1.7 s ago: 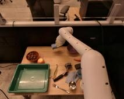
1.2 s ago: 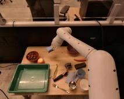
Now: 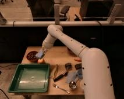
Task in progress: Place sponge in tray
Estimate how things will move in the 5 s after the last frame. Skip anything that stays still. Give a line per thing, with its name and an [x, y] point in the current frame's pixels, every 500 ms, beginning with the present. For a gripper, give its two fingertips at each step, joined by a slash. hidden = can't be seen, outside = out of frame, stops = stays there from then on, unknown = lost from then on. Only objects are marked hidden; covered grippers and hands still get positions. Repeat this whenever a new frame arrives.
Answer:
blue sponge: [40, 54] [38, 59] [36, 64] [35, 68] [34, 71] [33, 72] [33, 73] [33, 73] [35, 73] [41, 73] [41, 73]
robot's right gripper: [43, 53]/[42, 53] [41, 58]/[40, 58] [39, 62]/[38, 62] [37, 66]/[36, 66] [36, 70]/[34, 70] [35, 71]/[34, 71] [35, 71]/[34, 72] [38, 71]/[30, 72] [42, 70]/[27, 73] stops

